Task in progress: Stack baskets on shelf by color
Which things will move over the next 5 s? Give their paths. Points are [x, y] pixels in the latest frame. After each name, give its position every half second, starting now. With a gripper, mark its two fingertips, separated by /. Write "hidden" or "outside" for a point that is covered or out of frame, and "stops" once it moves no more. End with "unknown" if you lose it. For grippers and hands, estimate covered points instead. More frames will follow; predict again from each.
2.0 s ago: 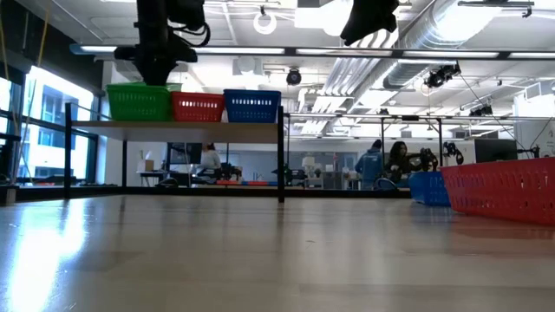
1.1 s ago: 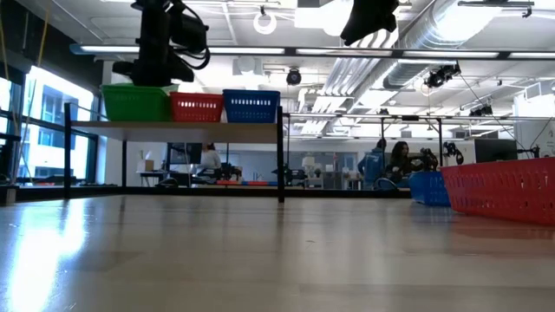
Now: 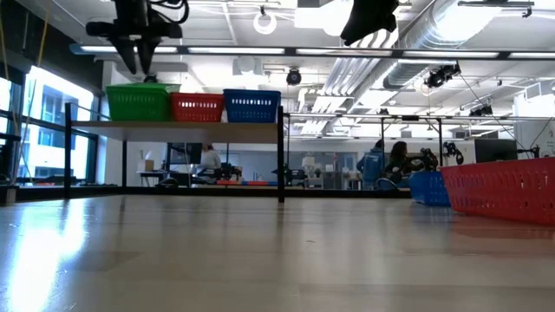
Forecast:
left gripper: [134, 75]/[146, 74] [125, 77]/[135, 80] [125, 82]/[134, 86] [127, 83]/[135, 86] [128, 82]/[135, 85] [128, 81]/[136, 84] [131, 82]/[138, 86] [132, 81]/[139, 84] [130, 73]/[136, 75] [120, 45]/[130, 43] [104, 66]/[121, 67]

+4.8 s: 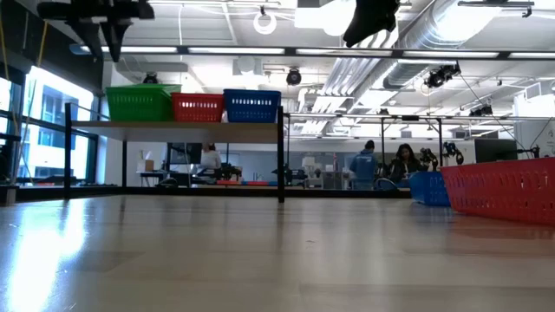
green plastic basket: [144, 101] [144, 101] [144, 101] [146, 101] [146, 98] [146, 93] [137, 93] [134, 95] [133, 98] stops
left gripper: [100, 61]/[116, 62] [109, 75]/[127, 75] [114, 88]/[133, 89] [118, 88]/[127, 89] [121, 83]/[126, 84] [123, 73]/[127, 75] [113, 73]/[118, 75] [121, 74]/[128, 75] [134, 75]/[144, 74] [144, 77]/[157, 76] [146, 85]/[160, 85]

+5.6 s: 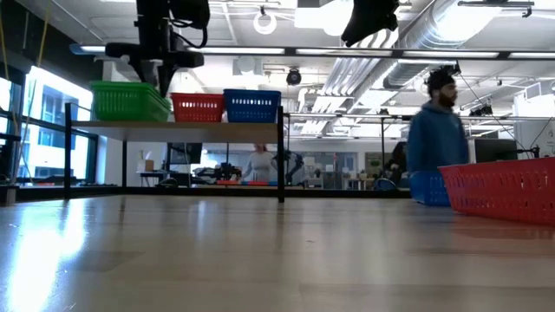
red plastic basket: [198, 107] [198, 107] [198, 107] [198, 107] [198, 107] [193, 106] [193, 106] [193, 106] [186, 105] stops
left gripper: [148, 94]/[163, 97] [153, 94]/[162, 97] [172, 88]/[184, 87] [193, 84]/[204, 81] [196, 98]/[206, 96] [182, 102]/[193, 101] [179, 102]/[191, 101] [177, 101]/[190, 101] [166, 100]/[178, 101] [173, 99]/[186, 99] [184, 98]/[197, 96]

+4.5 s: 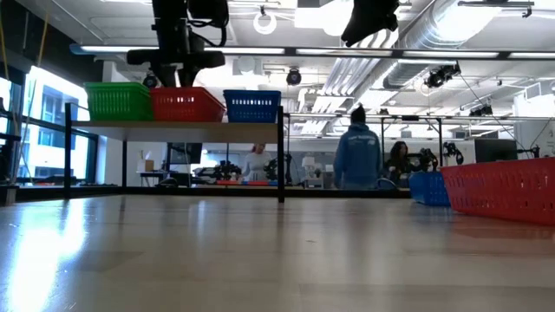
left gripper: [173, 99]/[186, 99] [184, 98]/[197, 96] [193, 96]/[207, 93] [191, 91]/[204, 88] [185, 64]/[194, 60] [179, 22]/[185, 11] [173, 5]/[178, 6] stops
right gripper: [342, 39]/[348, 47] [342, 39]/[348, 47] [342, 39]/[348, 47] [346, 41]/[352, 49] [369, 47]/[380, 55] [408, 36]/[421, 48] [445, 57]/[461, 62] [479, 87]/[494, 87] [521, 116]/[536, 116] [538, 146]/[548, 146] [549, 165]/[553, 165]

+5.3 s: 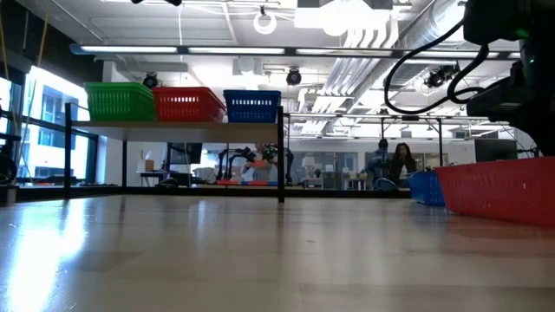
red plastic basket: [511, 191] [464, 133] [369, 48] [310, 21] [251, 3] [227, 21] [225, 30] [230, 23] [228, 11] [220, 8] [216, 10]
right gripper: [550, 168]/[553, 168] [496, 114]/[503, 116] [406, 39]/[411, 42] [342, 15]/[347, 16] outside [258, 23]/[263, 25] [256, 27]/[261, 29] [257, 17]/[261, 20] [255, 3]/[259, 7] outside outside

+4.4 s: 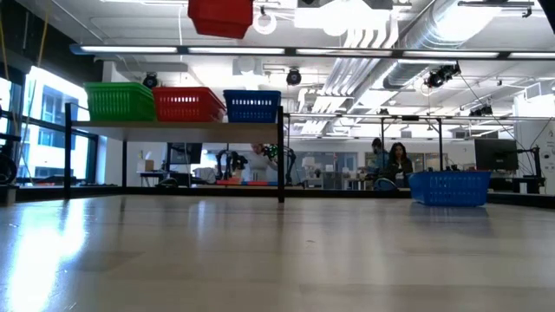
red plastic basket: [220, 8] [216, 9] [212, 11] [207, 17] [196, 36] [193, 59] [190, 70] [186, 78] [185, 89] [187, 96] [187, 97]
left gripper: outside outside outside [186, 10]/[191, 10] [177, 32]/[181, 32] [175, 54]/[179, 54] [172, 63]/[177, 62] [169, 68]/[174, 67] [169, 79]/[174, 77] [171, 87]/[179, 85] [169, 89]/[184, 87]
right gripper: outside outside outside outside [284, 29]/[299, 33] [287, 33]/[301, 38] [289, 36]/[302, 40] stops

